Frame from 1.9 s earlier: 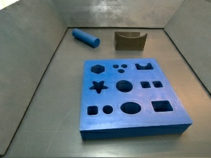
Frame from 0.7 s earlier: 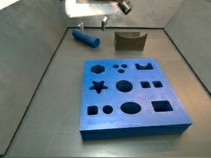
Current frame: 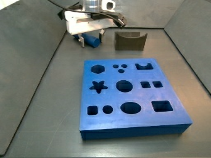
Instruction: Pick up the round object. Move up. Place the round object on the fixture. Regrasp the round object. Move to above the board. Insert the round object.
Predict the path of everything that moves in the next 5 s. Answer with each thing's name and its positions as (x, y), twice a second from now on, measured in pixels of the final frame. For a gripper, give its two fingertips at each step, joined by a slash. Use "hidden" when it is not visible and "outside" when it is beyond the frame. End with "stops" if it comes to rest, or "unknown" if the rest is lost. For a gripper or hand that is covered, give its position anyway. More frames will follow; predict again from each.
blue cylinder: (86, 38) (88, 39) (89, 38) (89, 34) (88, 25) (87, 12) (90, 2) (99, 1) (109, 1) (119, 1) (128, 2)
gripper: (100, 42)/(85, 46) (96, 43)/(89, 45) (97, 43)/(89, 44) (96, 40)/(89, 42) (96, 30)/(89, 32) (96, 19)/(89, 20) (96, 4)/(87, 6) (104, 1)/(94, 2) (115, 2)/(105, 2) (124, 2)/(114, 3) (135, 6)/(124, 7)

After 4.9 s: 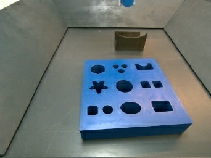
blue cylinder: (127, 2) (130, 4) (132, 6) (131, 11) (131, 19) (131, 27) (131, 31) stops
gripper: (133, 5)/(122, 6) (141, 7)/(130, 8) (141, 7)/(130, 7) (141, 7)/(130, 6) (140, 13)/(129, 12) (138, 29)/(128, 29) (144, 31)/(123, 31) (148, 15)/(125, 15) outside outside outside

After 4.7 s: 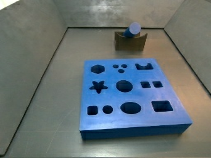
blue cylinder: (132, 32) (132, 32) (132, 32) (132, 32) (132, 32) (132, 32) (132, 32) (132, 32) (133, 28) (126, 21) (117, 12)
gripper: outside outside outside outside outside outside (148, 7)/(125, 6) (145, 25)/(124, 25) (140, 28)/(130, 29) (145, 11)/(135, 11) outside

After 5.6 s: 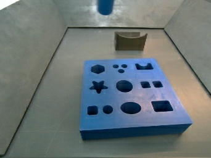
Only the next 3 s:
blue cylinder: (106, 1) (101, 2) (97, 3) (111, 24) (124, 42) (127, 50) (129, 58)
gripper: outside outside outside outside (136, 30)/(117, 29) (143, 41)/(124, 41) (142, 46)/(124, 45)

